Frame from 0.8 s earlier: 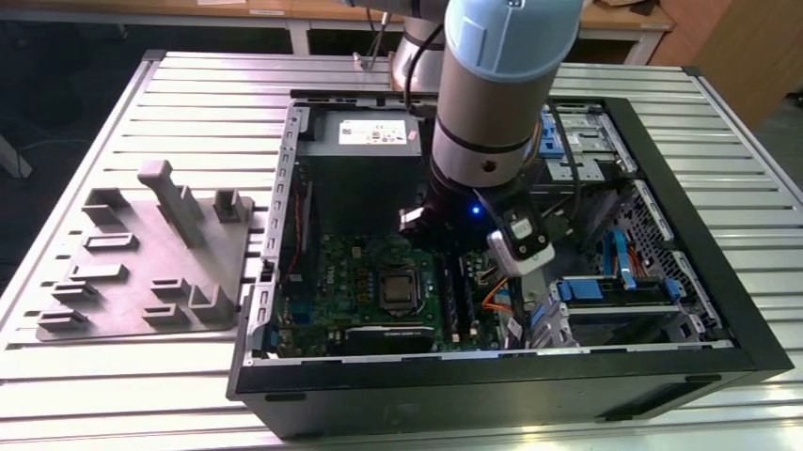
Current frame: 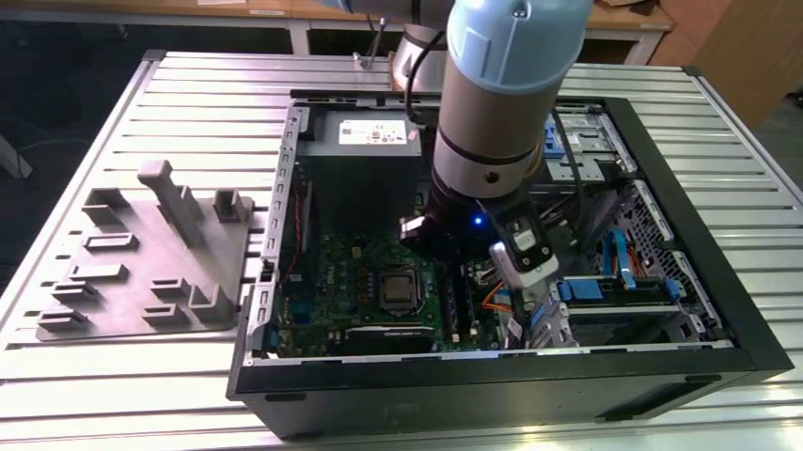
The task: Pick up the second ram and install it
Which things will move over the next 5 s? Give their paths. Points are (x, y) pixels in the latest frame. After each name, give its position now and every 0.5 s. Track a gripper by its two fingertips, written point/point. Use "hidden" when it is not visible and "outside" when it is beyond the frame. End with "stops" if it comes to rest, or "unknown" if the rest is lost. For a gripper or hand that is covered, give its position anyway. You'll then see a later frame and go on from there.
gripper: (455, 277)/(454, 277) (455, 282)/(455, 282) (456, 288)/(456, 288) (457, 294)/(457, 294) (458, 301)/(458, 301) (459, 306)/(459, 306) (460, 309)/(460, 309) stops

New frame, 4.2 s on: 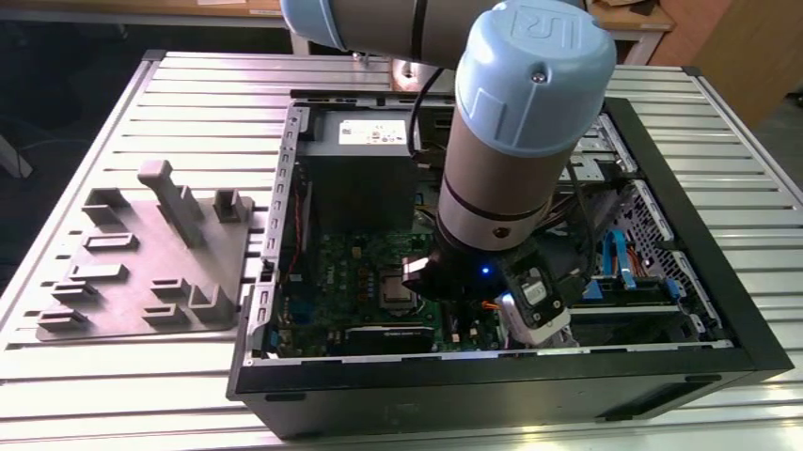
gripper: (459, 313)/(459, 313) (459, 313)/(459, 313) (459, 314)/(459, 314) (459, 314)/(458, 314) (458, 315)/(458, 315) (458, 315)/(458, 315) (458, 315)/(458, 315) (460, 310)/(460, 310) (462, 303)/(462, 303) (462, 303)/(462, 303) (461, 294)/(461, 294)

